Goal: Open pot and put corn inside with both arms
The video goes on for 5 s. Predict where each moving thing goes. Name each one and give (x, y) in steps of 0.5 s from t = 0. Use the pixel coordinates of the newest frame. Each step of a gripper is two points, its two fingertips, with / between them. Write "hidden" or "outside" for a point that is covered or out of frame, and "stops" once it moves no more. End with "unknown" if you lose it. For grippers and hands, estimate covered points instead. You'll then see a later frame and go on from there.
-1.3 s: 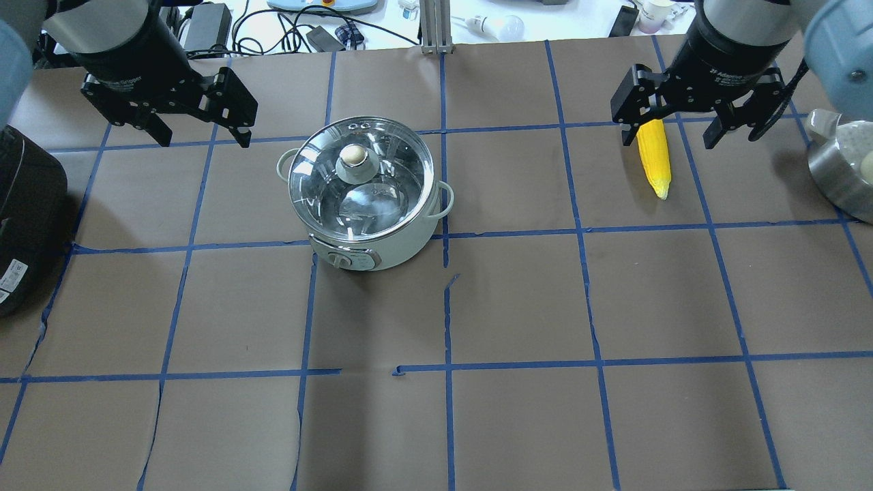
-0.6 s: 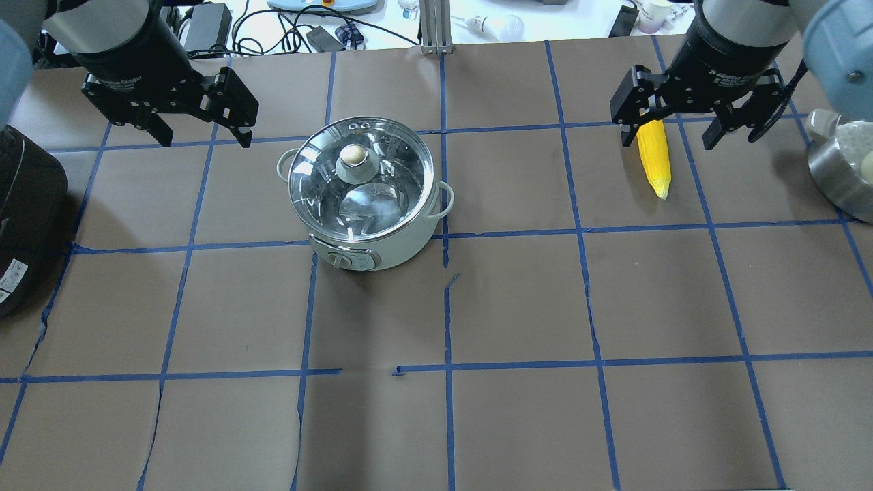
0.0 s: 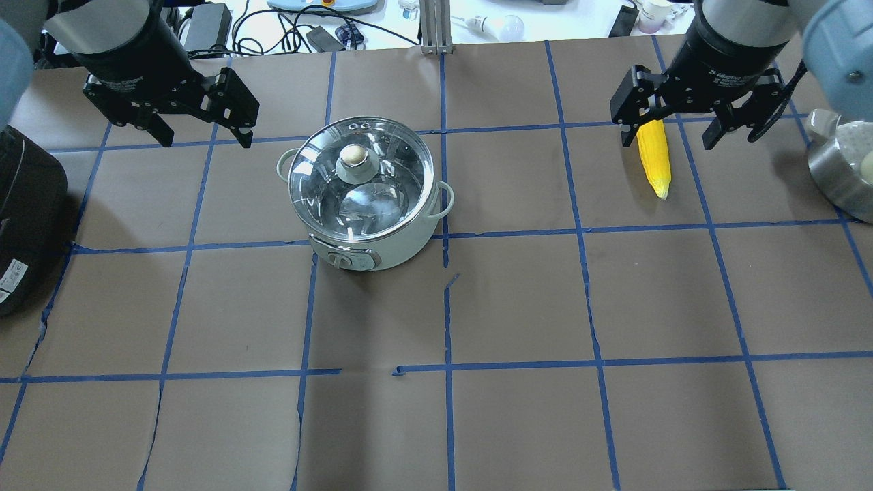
glass pot lid: (362, 177) (362, 177) (362, 177) (362, 177) (362, 177) (362, 177) (362, 177) (362, 177) (359, 175) (345, 164) (331, 154)
robot's left gripper: (175, 142)/(247, 142) (177, 144)/(249, 144) (176, 142)/(248, 142) (177, 142)/(249, 141) (178, 136)/(251, 130) (243, 120)/(309, 108) (317, 134)/(374, 121) (332, 156)/(384, 145) (339, 164)/(382, 155) (346, 164)/(376, 158) (329, 145)/(359, 139)
robot's right gripper: (628, 140)/(703, 143) (628, 140)/(703, 143) (628, 140)/(703, 143) (628, 141)/(703, 144) (629, 141)/(703, 144) (630, 141)/(705, 145) (648, 147)/(720, 152) (657, 126)/(717, 131) (652, 137)/(704, 138) (643, 147)/(690, 147) (641, 157)/(685, 157)

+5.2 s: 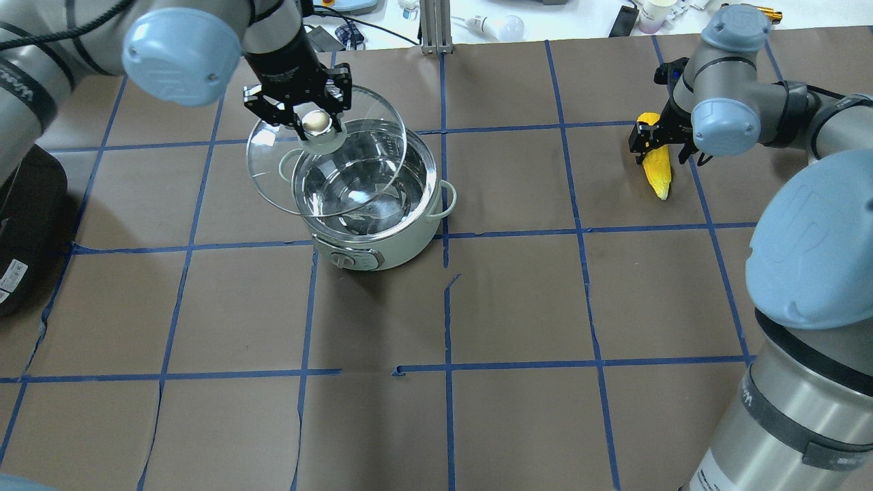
glass pot lid: (326, 150) (248, 172) (175, 195) (175, 230) (176, 235) (177, 238) (179, 241) (181, 244) stops
yellow corn cob: (653, 155) (625, 130) (593, 107) (464, 118) (430, 141) (402, 164) (375, 188) stops
robot's left gripper: (303, 134)/(333, 127) (197, 132)/(227, 125) (155, 183)/(181, 179) (157, 221)/(182, 218) (154, 230)/(179, 226) (158, 231)/(182, 227) (160, 231)/(184, 227) (162, 233)/(185, 229) (165, 236)/(188, 232) (163, 229)/(200, 224) (164, 185)/(215, 181)
robot's right gripper: (642, 158)/(682, 158) (651, 149)/(671, 149) (582, 112)/(606, 109) (455, 118)/(475, 115) (375, 157)/(394, 154) (358, 176)/(381, 172) (353, 161)/(406, 152) (433, 117)/(492, 115) (566, 102)/(632, 106) (614, 138)/(687, 140) (618, 152)/(693, 153)

